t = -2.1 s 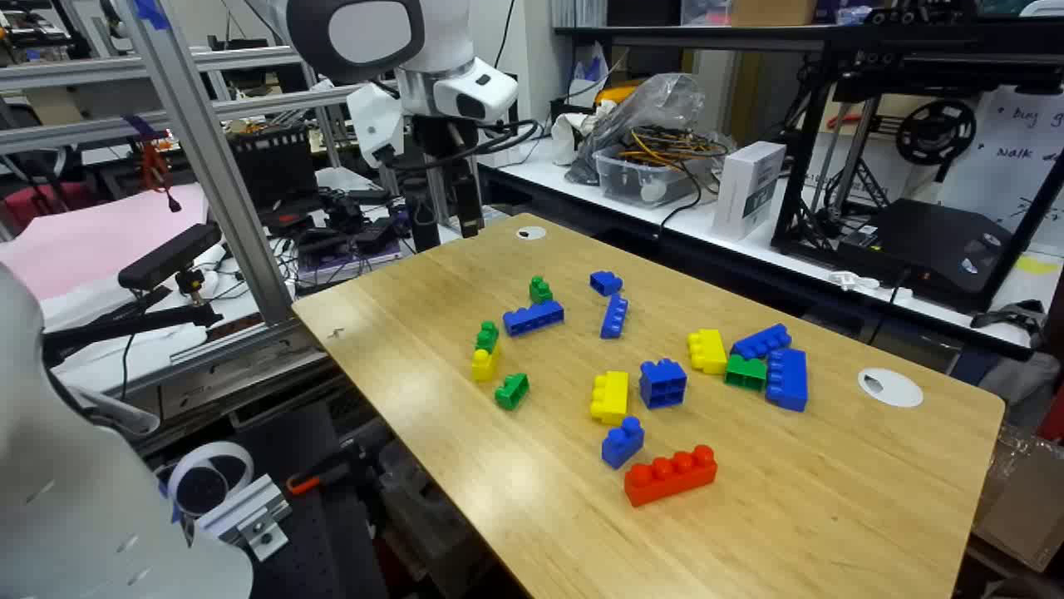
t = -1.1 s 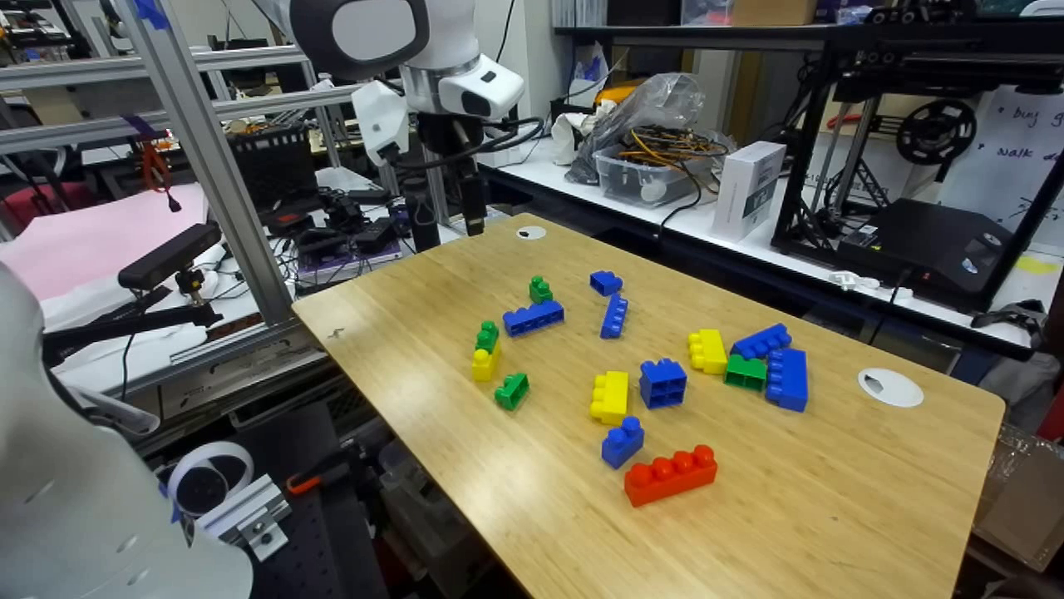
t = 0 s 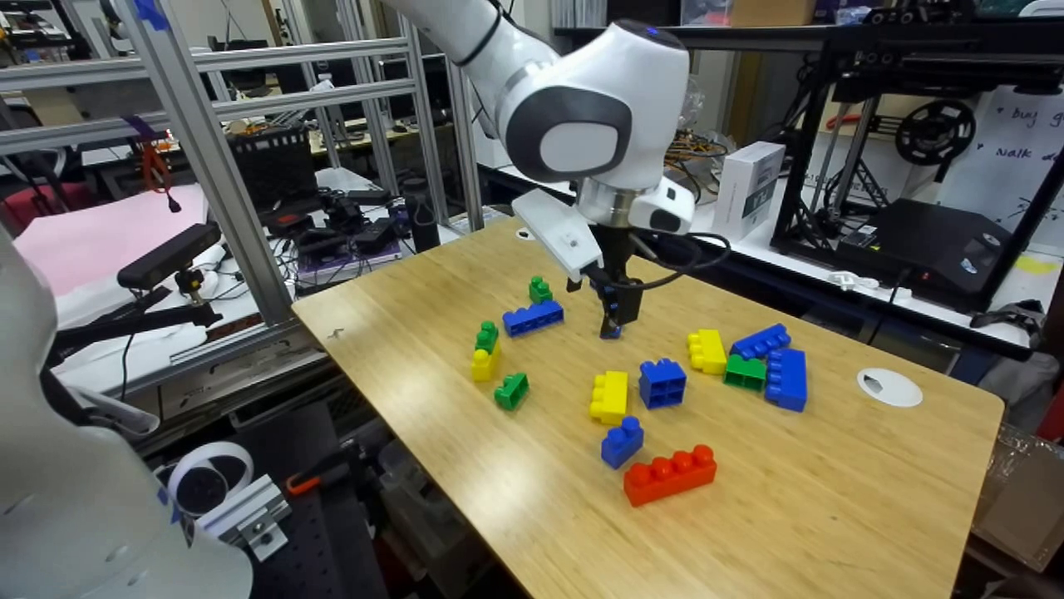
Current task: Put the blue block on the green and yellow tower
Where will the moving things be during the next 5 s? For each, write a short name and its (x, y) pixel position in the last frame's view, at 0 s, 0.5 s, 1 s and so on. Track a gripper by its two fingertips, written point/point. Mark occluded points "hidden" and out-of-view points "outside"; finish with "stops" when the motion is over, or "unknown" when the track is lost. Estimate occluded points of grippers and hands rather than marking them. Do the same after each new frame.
small blue block: (622, 443) (622, 443) (622, 443) (622, 443) (622, 443) (622, 443) (622, 443) (623, 443) (625, 446) (613, 413) (583, 339)
gripper: (608, 330)/(575, 291) (622, 349)/(587, 311) (622, 354)/(587, 317) (627, 389)/(587, 355) (646, 421)/(603, 392) (656, 433)/(612, 403) (652, 452)/(609, 419) (638, 461)/(605, 433) (625, 453)/(611, 441) (628, 440)/(614, 429) (604, 331)/(590, 323)

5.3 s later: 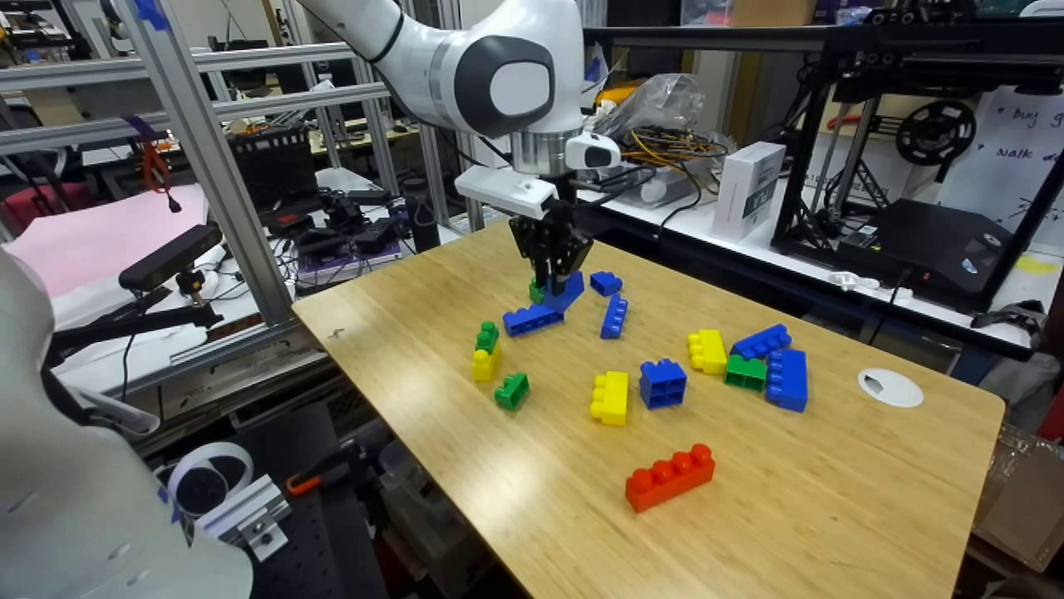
small blue block: (564, 289) (529, 282) (510, 287) (507, 288) (506, 289) (500, 294) (495, 298) (491, 303) (484, 316) stops
gripper: (561, 292)/(547, 286) (529, 282)/(514, 278) (510, 289)/(495, 286) (511, 289)/(496, 286) (509, 288)/(494, 285) (503, 294)/(488, 292) (502, 300)/(487, 298) (495, 303)/(481, 301) (489, 317)/(474, 314) stops

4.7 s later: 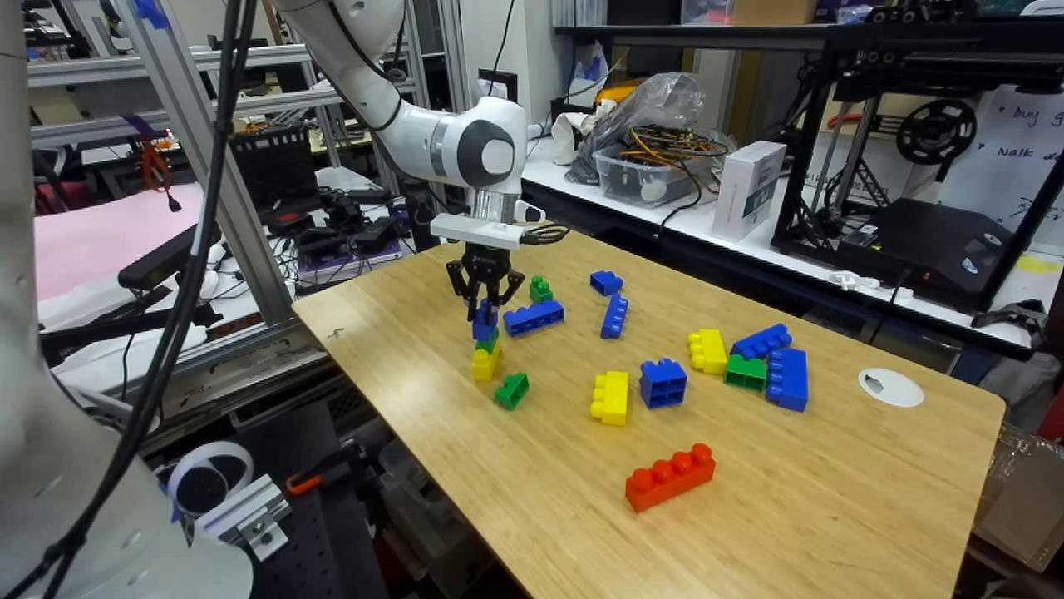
gripper: (489, 323)/(474, 320) (489, 322)/(474, 319) (491, 329)/(476, 326) (493, 327)/(478, 324) (505, 320)/(468, 315) (515, 289)/(469, 287) (520, 287)/(475, 286) (517, 297)/(472, 294) (508, 312)/(472, 308) (493, 321)/(477, 319) (493, 321)/(477, 319)

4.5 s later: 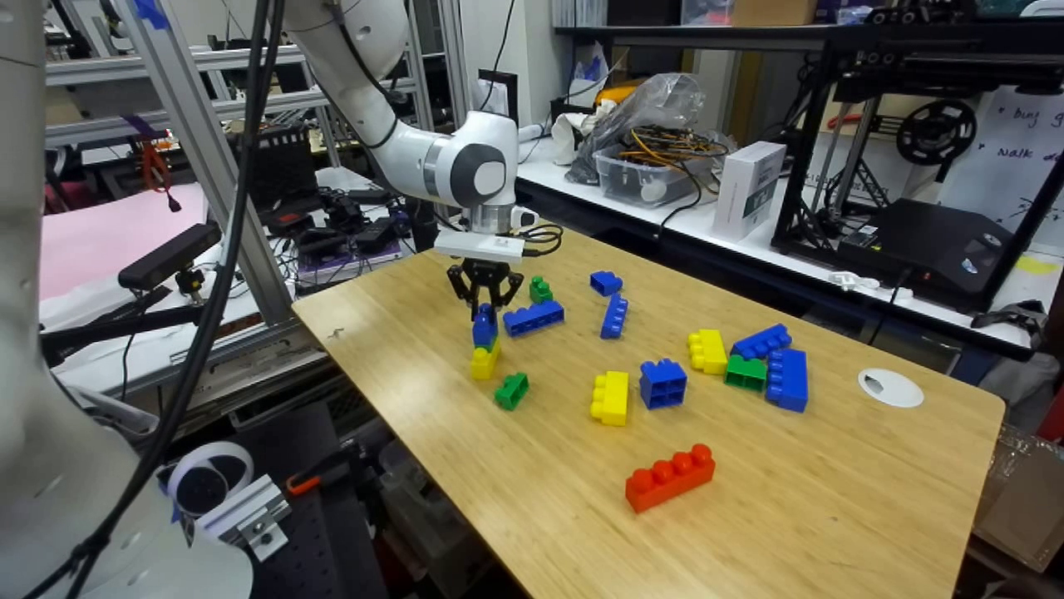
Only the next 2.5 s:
gripper: (493, 321)/(477, 319) (493, 321)/(477, 319) (496, 321)/(480, 320) (507, 309)/(471, 308) (525, 258)/(478, 258) (544, 249)/(495, 244)

